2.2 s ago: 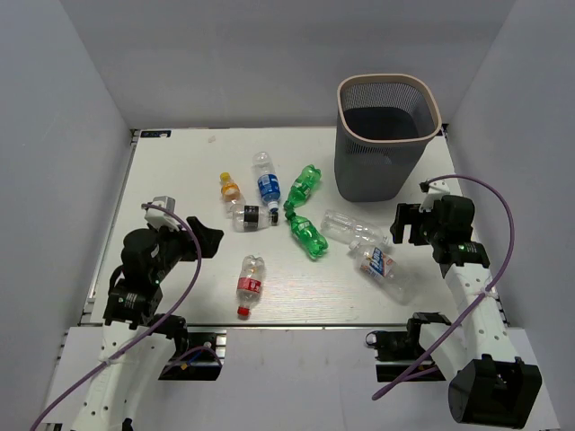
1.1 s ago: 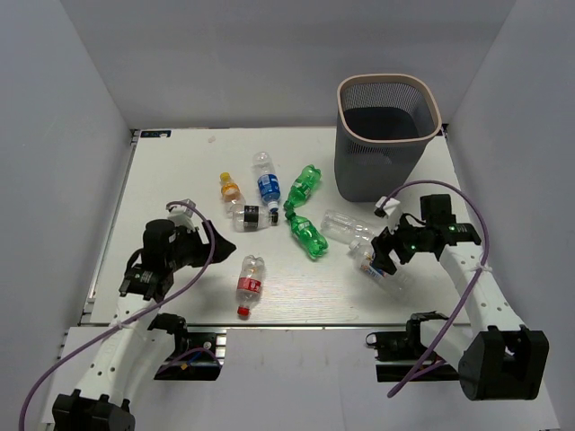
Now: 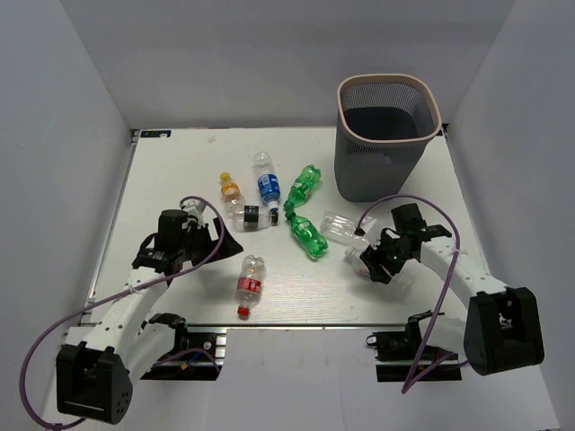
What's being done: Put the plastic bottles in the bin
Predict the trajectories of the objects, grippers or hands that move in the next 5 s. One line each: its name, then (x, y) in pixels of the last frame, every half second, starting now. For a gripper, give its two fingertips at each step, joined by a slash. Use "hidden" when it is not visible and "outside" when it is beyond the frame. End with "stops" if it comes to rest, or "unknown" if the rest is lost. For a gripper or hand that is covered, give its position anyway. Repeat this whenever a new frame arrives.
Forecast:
clear bottle with blue and orange label: (379, 270) (353, 203) (354, 128) (363, 110) (375, 158) stops
red-label bottle: (250, 285) (250, 285) (250, 285) (250, 285) (252, 282) (290, 227) (343, 150) (373, 107) (370, 123) (359, 154) (359, 154)
robot's left gripper: (219, 254)/(242, 248) (230, 252)/(256, 250) (232, 266)/(259, 266) (235, 270)/(263, 270) (240, 275)/(263, 276) (277, 231)/(295, 235) (339, 126)/(358, 131) (369, 86)/(385, 86) (357, 83)/(383, 79) (269, 127)/(303, 128) (259, 250)/(287, 254)
robot's right gripper: (372, 278)/(382, 263) (351, 226)/(353, 205) (330, 98)/(344, 82) (353, 94)/(381, 82) (373, 130)/(384, 121) (362, 243)/(374, 221) (367, 272)/(380, 250) (370, 278)/(383, 255) (369, 273)/(384, 250) (366, 251)/(380, 229) (360, 234)/(370, 211)

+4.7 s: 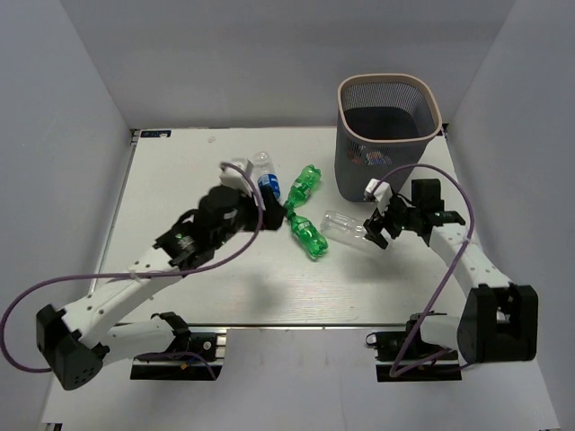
clear unlabelled bottle: (356, 233) (356, 233) (355, 234) (358, 230) (355, 174) (361, 135) (383, 128) (371, 137) (368, 137) hidden hidden
green bottle: (307, 235) (307, 235) (307, 235) (307, 235) (307, 235) (307, 235) (307, 235) (309, 232) (309, 232) (339, 155) (378, 93)
robot's left gripper: (257, 206)/(286, 209) (264, 252)/(291, 255) (275, 249)/(302, 251) (288, 239)/(315, 236) (286, 240)/(312, 236) (293, 240)/(320, 237) (296, 237)/(323, 236) (305, 236)/(328, 236) (306, 241)/(326, 243) (330, 171)/(354, 174) (374, 104)/(398, 107)
robot's right gripper: (365, 236)/(378, 213) (356, 239)/(365, 216) (360, 248)/(366, 229) (366, 249)/(370, 236) (359, 190)/(367, 173) (366, 97)/(382, 85) (373, 103)/(402, 89) (381, 141)/(409, 127) (384, 173)/(406, 162) (385, 221)/(385, 221) (380, 244)/(380, 244)

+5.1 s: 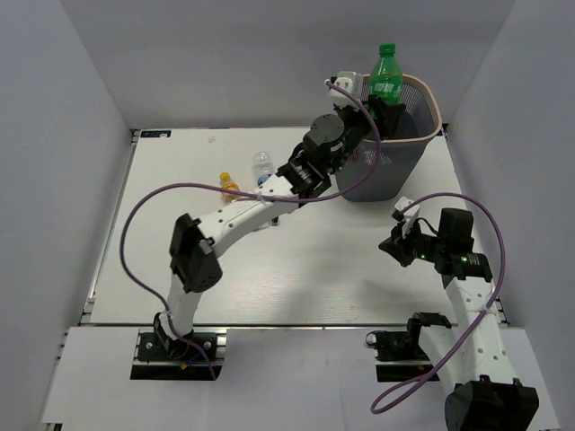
green bottle: (385, 86) (378, 151) (376, 156) (376, 156) (376, 156) (376, 156) (376, 156) (376, 156) hidden (376, 156) (376, 156)
green bottle: hidden (303, 187) (303, 187) (303, 187) (303, 187) (303, 187) hidden (308, 186) (315, 151) (361, 113) (377, 132)
robot's left gripper: (378, 100)/(402, 103) (360, 94)/(390, 93) (289, 107)/(325, 110) (225, 238)/(255, 231) (218, 268)/(246, 258) (217, 274)/(245, 264) (216, 275)/(244, 265) (226, 263)/(252, 251) (234, 245)/(252, 221) (245, 238)/(260, 214) (249, 225)/(263, 200)
robot's right gripper: (380, 244)/(380, 244) (373, 255)/(382, 243) (351, 237)/(353, 232) (317, 202)/(317, 178) (308, 189)/(295, 169) (311, 199)/(295, 183) (310, 196)/(296, 184) (305, 214)/(293, 198) (304, 158)/(311, 131) (357, 106)/(376, 93) (375, 121)/(401, 107)

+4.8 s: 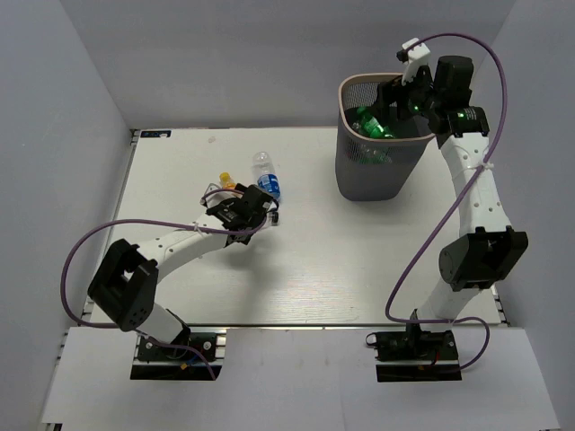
green bottle: (375, 127) (383, 145) stops
black-label bottle: (254, 217) (254, 218) (256, 225) (283, 193) (340, 125) hidden hidden hidden hidden hidden hidden
blue-label bottle: (267, 182) (267, 182) (267, 182) (267, 182) (267, 182) (267, 182) (267, 182) (267, 182) (268, 180) (270, 170) (287, 112)
robot's left gripper: (248, 228)/(262, 203) (244, 227)/(258, 203) (241, 231)/(252, 214) (268, 199)/(284, 187) (357, 79)/(373, 76) (358, 88)/(376, 82) (318, 90)/(345, 85) (204, 213)/(231, 199) (200, 248)/(227, 233) (203, 245)/(231, 230) (209, 223)/(235, 208)
robot's right gripper: (370, 109)/(396, 94) (389, 144)/(416, 131) (391, 165)/(416, 154) (390, 197)/(390, 197) (377, 251)/(379, 246) (372, 264)/(384, 242) (353, 251)/(356, 241) (285, 192)/(299, 180) (262, 196)/(284, 188) (265, 194)/(281, 187) (283, 141)/(299, 129)

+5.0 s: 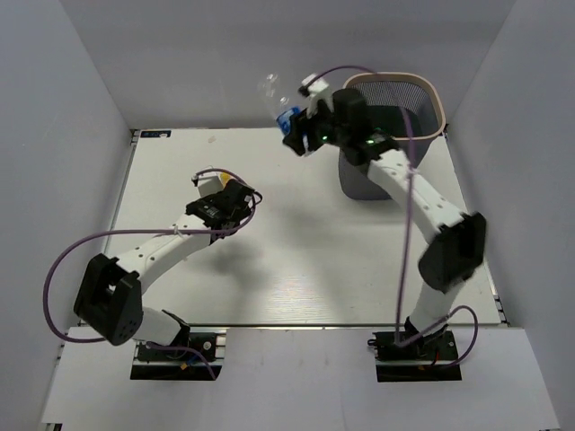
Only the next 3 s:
blue-label bottle: (285, 112) (356, 88) (383, 106) (384, 133) stops
small orange-label bottle with yellow cap: (231, 194) (231, 194) (231, 194) (232, 192) (286, 113) (360, 72) (376, 122)
robot's left gripper: (209, 223)/(235, 208) (212, 205)/(237, 194) (214, 194)/(239, 183) (225, 199)/(240, 195) (280, 124)/(296, 121) (361, 76)/(371, 76) (366, 90)/(380, 86)
robot's right gripper: (284, 141)/(299, 129) (354, 102)/(377, 95) (377, 115)/(408, 109) (392, 130)/(418, 124) (370, 236)/(370, 236) (369, 255)/(369, 255) (365, 265)/(374, 249)

